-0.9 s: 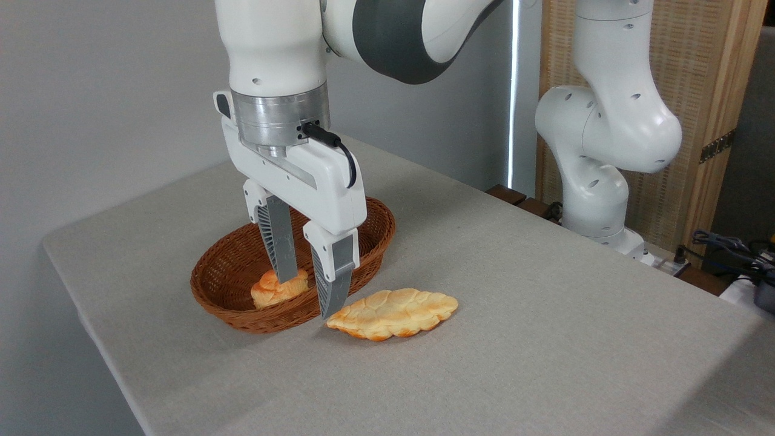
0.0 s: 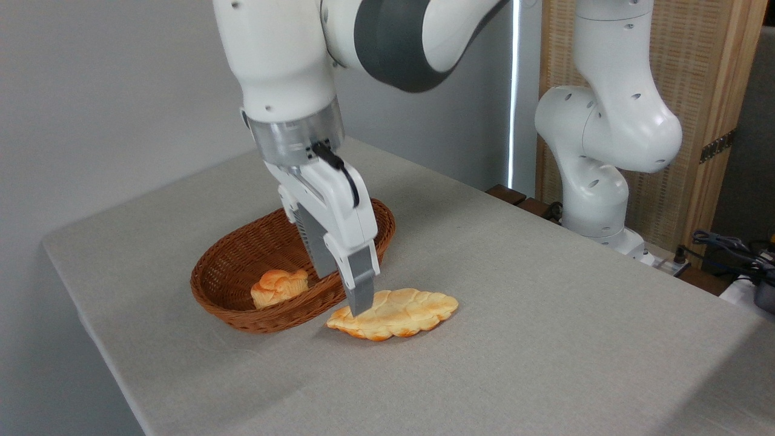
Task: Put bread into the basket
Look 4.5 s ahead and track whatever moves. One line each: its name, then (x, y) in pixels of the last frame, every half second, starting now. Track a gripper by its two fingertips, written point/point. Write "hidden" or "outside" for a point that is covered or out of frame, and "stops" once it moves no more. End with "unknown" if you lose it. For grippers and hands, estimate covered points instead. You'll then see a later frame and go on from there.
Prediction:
long pale croissant: (392, 314) (392, 314) (392, 314) (392, 315) (394, 315) (371, 287) (349, 259) (327, 231) (333, 246) (335, 252)
robot gripper: (358, 316)/(325, 277) (397, 333)/(391, 280) (417, 334)/(409, 282) (414, 344)/(408, 289) (414, 349)/(413, 293) (390, 314)/(392, 268) (367, 279)/(370, 244) (343, 245)/(349, 219) (337, 252)/(347, 217) (335, 256)/(341, 216)

